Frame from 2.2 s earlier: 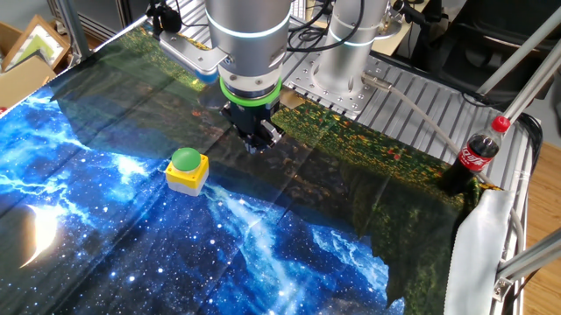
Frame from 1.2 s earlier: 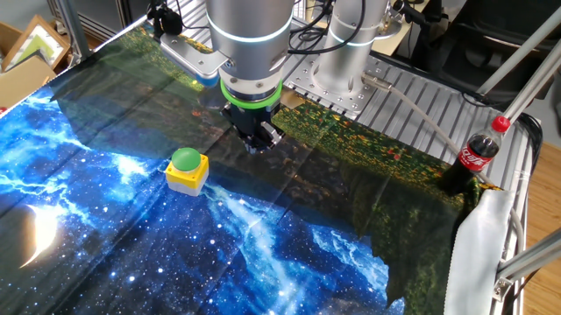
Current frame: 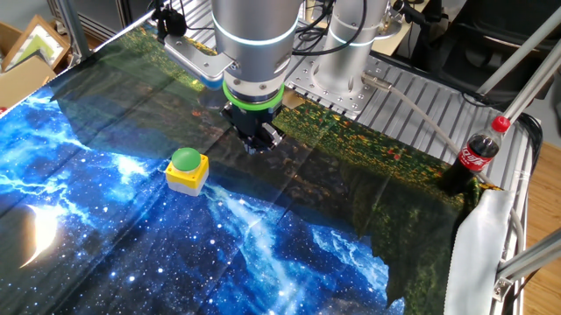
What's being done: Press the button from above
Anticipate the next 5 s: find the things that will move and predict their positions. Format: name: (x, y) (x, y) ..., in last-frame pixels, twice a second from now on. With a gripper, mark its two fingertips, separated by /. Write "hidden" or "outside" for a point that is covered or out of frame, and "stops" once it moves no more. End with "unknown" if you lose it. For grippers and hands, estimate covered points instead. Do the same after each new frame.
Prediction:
gripper: (252, 157)/(252, 157) (250, 157)/(250, 157) (242, 152)/(242, 152) (235, 149)/(235, 149) (222, 145)/(222, 145) (213, 144)/(213, 144) (202, 142)/(202, 142) (193, 141)/(193, 141) (182, 140)/(182, 140) (182, 143)/(182, 143) (175, 149)/(175, 149)

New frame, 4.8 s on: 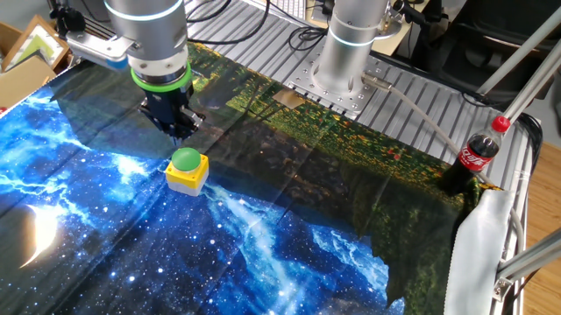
gripper: (175, 150)/(175, 150) (176, 153)/(176, 153) (178, 158)/(178, 158) (179, 161)/(179, 161) (180, 162)/(180, 162) (180, 164)/(180, 164) (180, 166)/(180, 166) (180, 167)/(180, 167) (180, 166)/(180, 166) (179, 154)/(179, 154) (178, 151)/(178, 151)

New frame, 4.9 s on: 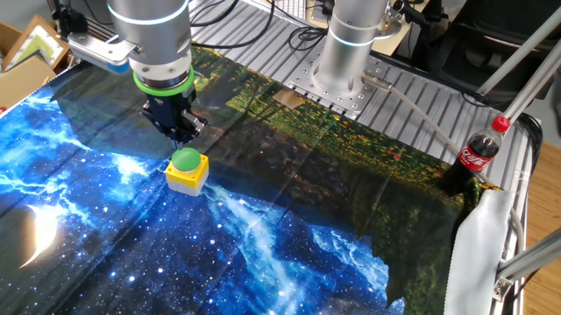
gripper: (177, 153)/(177, 153) (181, 147)/(181, 147) (185, 143)/(185, 143) (186, 142)/(186, 142) (190, 141)/(190, 141) (192, 140)/(192, 140) (195, 139)/(195, 139) (197, 139)/(197, 139) (201, 137)/(201, 137) stops

